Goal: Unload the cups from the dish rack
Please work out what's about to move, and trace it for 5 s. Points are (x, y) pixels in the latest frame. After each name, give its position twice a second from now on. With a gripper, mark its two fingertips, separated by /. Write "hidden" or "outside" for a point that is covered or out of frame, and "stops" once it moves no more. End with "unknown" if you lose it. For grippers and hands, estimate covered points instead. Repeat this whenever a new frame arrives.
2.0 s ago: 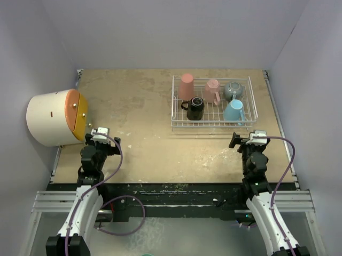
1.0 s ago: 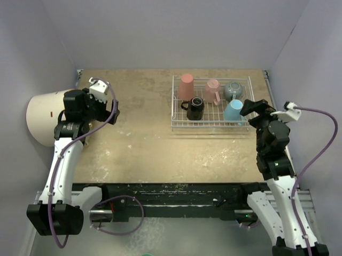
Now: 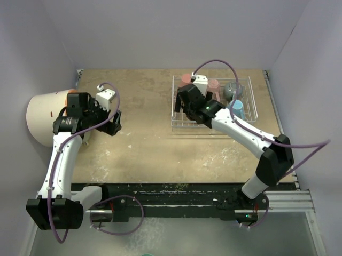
robot's right gripper: (181, 104)/(200, 107) (183, 108)/(200, 111) (196, 107)/(212, 111) (210, 109)/(225, 113) (184, 102)/(199, 109) (183, 105)/(194, 115) (189, 100)/(198, 111) (207, 107)/(216, 118) (196, 103)/(205, 114) (196, 107)/(203, 115) (202, 111)/(203, 112)

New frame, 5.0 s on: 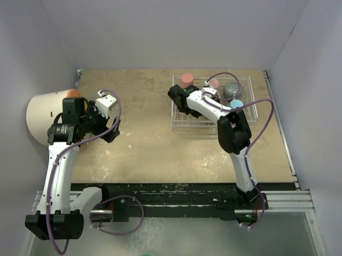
black mug: (194, 107) (190, 109) (182, 98) (156, 105) (135, 121) (130, 124) (122, 126) (123, 127) (126, 130) (119, 123) (126, 128)
robot's left gripper: (103, 121)/(119, 133) (103, 121)/(119, 133) (108, 116)/(123, 130) (118, 112)/(129, 134) (119, 120)/(126, 142) (118, 121)/(123, 138) (116, 119)/(119, 126) (117, 119)/(117, 120) (120, 122)/(121, 124) (117, 116)/(118, 118) (122, 123)/(123, 124)
robot's right gripper: (202, 111)/(203, 112) (198, 113)/(200, 115) (181, 101)/(184, 102) (150, 117)/(152, 118) (135, 131)/(137, 132) (131, 136)/(132, 137) (123, 135)/(124, 136) (125, 136)/(126, 138) (144, 127)/(151, 135) (182, 108)/(198, 114) (202, 104)/(221, 111)

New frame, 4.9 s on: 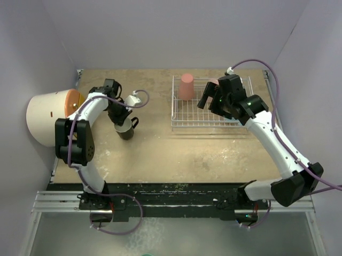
light blue mug: (234, 111) (234, 111) (234, 111) (233, 111) (231, 111) (228, 111) (225, 110) (214, 100) (180, 97) (141, 111) (132, 108)
robot's left gripper: (122, 124)/(122, 125) (120, 115)/(125, 122) (117, 95)/(128, 109) (117, 92)/(128, 107) (116, 91)/(128, 107) (115, 91)/(127, 107) (115, 93)/(127, 109) (120, 100)/(130, 118) (125, 95)/(132, 118) (124, 97)/(130, 120) (122, 100)/(126, 115)
robot's right gripper: (199, 104)/(218, 111) (215, 106)/(234, 113) (234, 106)/(252, 114) (231, 108)/(249, 115) (224, 110)/(239, 116) (220, 114)/(232, 117) (224, 116)/(225, 116) (218, 108)/(220, 108) (183, 105)/(185, 105) (146, 119)/(147, 120) (137, 117)/(137, 118)

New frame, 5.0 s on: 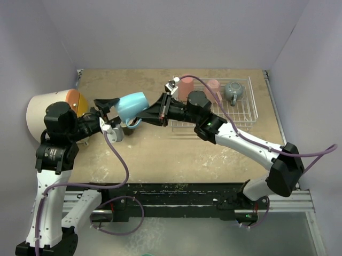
light blue mug: (131, 108) (127, 109) (125, 97) (127, 98) (127, 103) stops
pale pink faceted mug: (212, 91) (212, 91) (212, 91) (212, 91) (212, 91) (212, 91) (212, 91) (211, 92) (212, 92) (210, 91) (196, 84)
robot's left gripper: (121, 99)/(126, 115) (124, 103)/(125, 106) (121, 90)/(123, 93) (119, 95)/(121, 97) (119, 103)/(121, 105) (120, 105)/(123, 108) (117, 94)/(125, 103) (109, 71)/(122, 86) (113, 93)/(126, 107) (115, 97)/(128, 112) (118, 100)/(128, 120)
robot's right gripper: (136, 117)/(137, 118) (134, 127)/(135, 129) (180, 88)/(191, 97) (192, 98)/(210, 104) (204, 98)/(223, 101) (207, 97)/(225, 98) (207, 96)/(223, 96) (204, 97)/(215, 96) (209, 99)/(214, 99) (208, 101)/(210, 101) (198, 92)/(200, 92)

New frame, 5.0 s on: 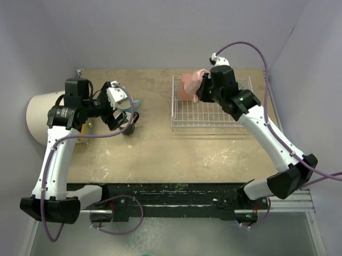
pale pink faceted mug: (196, 83) (168, 94) (149, 106) (136, 113) (132, 116) (139, 111) (142, 115) (151, 114) (155, 116) (158, 113) (158, 113)
robot's left gripper: (119, 100)/(128, 120) (119, 100)/(128, 123) (120, 99)/(128, 122) (122, 95)/(129, 115) (126, 104)/(127, 107) (132, 101)/(133, 104) (141, 106)/(142, 109) (149, 110)/(150, 112) (153, 109)/(154, 111) (153, 97)/(156, 112) (143, 75)/(149, 95)
robot's right gripper: (198, 92)/(200, 92) (172, 103)/(174, 103) (153, 114)/(154, 115) (142, 121)/(143, 122) (136, 127)/(136, 128) (169, 102)/(172, 111) (209, 97)/(222, 105) (225, 101)/(242, 110) (227, 102)/(244, 109) (230, 104)/(245, 110) (228, 97)/(241, 100)

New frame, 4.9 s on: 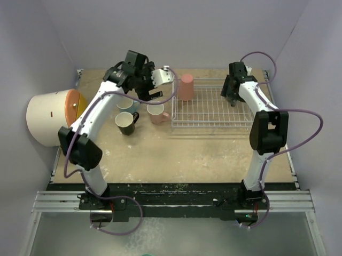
round grey-green mug: (233, 91) (233, 91) (231, 92) (219, 90) (196, 101) (164, 109) (148, 113) (145, 119) (144, 140) (148, 145) (150, 148)
robot's left gripper: (145, 78)/(151, 98) (138, 78)/(146, 98) (137, 85)/(146, 105) (136, 107)/(142, 128) (139, 95)/(145, 118) (141, 93)/(145, 115) (141, 97)/(144, 113) (142, 107)/(142, 108) (141, 133)/(141, 135) (147, 136)/(147, 138) (148, 125)/(146, 142)
robot's right gripper: (227, 96)/(241, 100) (232, 99)/(238, 101) (231, 101)/(234, 101) (216, 100)/(219, 100) (195, 111)/(198, 112) (168, 118)/(169, 120) (151, 124)/(152, 125) (151, 128)/(155, 133) (195, 99)/(206, 107) (199, 103)/(215, 111) (194, 92)/(214, 98)

